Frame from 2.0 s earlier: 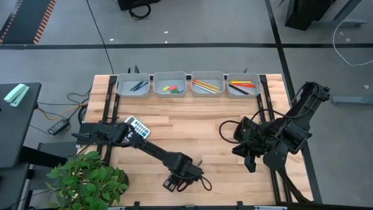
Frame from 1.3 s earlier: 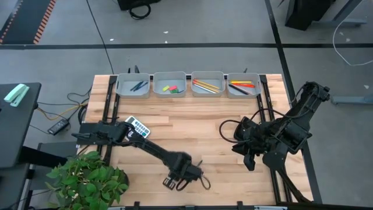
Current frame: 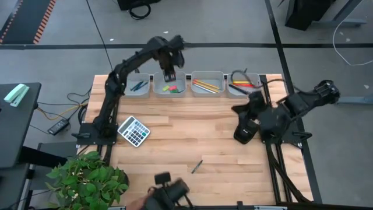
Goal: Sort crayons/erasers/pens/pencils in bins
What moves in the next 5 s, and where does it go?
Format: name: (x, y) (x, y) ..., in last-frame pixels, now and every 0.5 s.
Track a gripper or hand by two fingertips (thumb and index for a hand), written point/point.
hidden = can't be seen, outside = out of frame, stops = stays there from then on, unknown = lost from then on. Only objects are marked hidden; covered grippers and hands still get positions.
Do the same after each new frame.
dark green crayon: (197, 167) (197, 167) (197, 167) (197, 167) (197, 167) (197, 167) (197, 167) (197, 167) (197, 166) (197, 166) (198, 150)
human hand: (156, 204)/(151, 191) (155, 199)/(149, 188) (163, 197)/(157, 185) outside outside outside outside outside outside outside outside
robot's left gripper: (170, 73)/(170, 75) (169, 74)/(170, 76) (170, 81)/(171, 83) (171, 84)/(172, 86) (178, 74)/(178, 74) (171, 85)/(172, 85) (169, 100)/(169, 100) (170, 122)/(171, 123) (171, 128)/(171, 129) (171, 127)/(171, 127) (166, 123)/(167, 124)
robot's right gripper: (231, 110)/(233, 109) (240, 86)/(242, 85) (238, 84)/(240, 84) (235, 87)/(237, 87) (219, 112)/(221, 109) (202, 135)/(203, 131) (197, 157)/(197, 153) (202, 169)/(201, 165) (202, 167)/(200, 163) (202, 166)/(200, 163) (200, 158)/(200, 157)

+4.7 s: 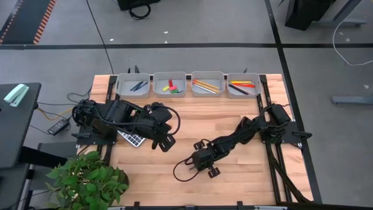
dark green crayon: (196, 166) (200, 139) (203, 112) (205, 95) (201, 91) (197, 91) (196, 90) (195, 89) (193, 88) (192, 87) hidden
robot's left gripper: (170, 127)/(171, 128) (163, 110)/(164, 110) (169, 91)/(172, 97) (189, 92)/(191, 97) (191, 84)/(192, 88) (195, 86)/(197, 90) (196, 87)/(197, 89) (197, 89)/(198, 90) (197, 88)/(198, 89) (187, 83)/(188, 84) (146, 89)/(147, 89)
robot's right gripper: (201, 165)/(201, 164) (199, 147)/(199, 146) (205, 115)/(205, 115) (208, 100)/(209, 100) (207, 94)/(207, 94) (199, 97)/(199, 97) (199, 96)/(199, 95) (199, 96)/(199, 96) (199, 97)/(199, 96) (199, 103)/(200, 100) (200, 103)/(201, 99)

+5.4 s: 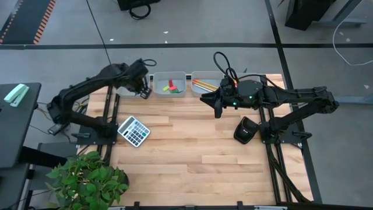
robot's left gripper: (139, 87)/(140, 88) (142, 87)/(143, 88) (142, 88)/(143, 89) (143, 90)/(144, 91) (140, 88)/(145, 91) (140, 80)/(145, 83) (159, 100)/(160, 101) (156, 116)/(156, 117) (148, 114)/(149, 115) (146, 119)/(146, 119) (138, 114)/(138, 114)
robot's right gripper: (200, 99)/(202, 96) (200, 102)/(202, 100) (200, 104)/(202, 102) (201, 100)/(202, 98) (201, 101)/(203, 98) (210, 94)/(210, 92) (218, 102)/(218, 102) (227, 109)/(227, 109) (229, 111)/(229, 111) stops

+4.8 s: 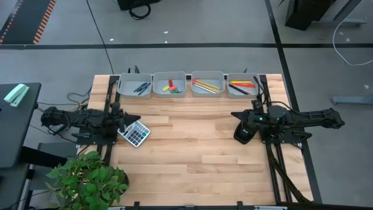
robot's left gripper: (141, 117)/(141, 117) (141, 115)/(141, 115) (141, 118)/(140, 119) (140, 116)/(139, 118) (141, 121)/(140, 122) (137, 125)/(136, 128) (141, 129)/(139, 132) stops

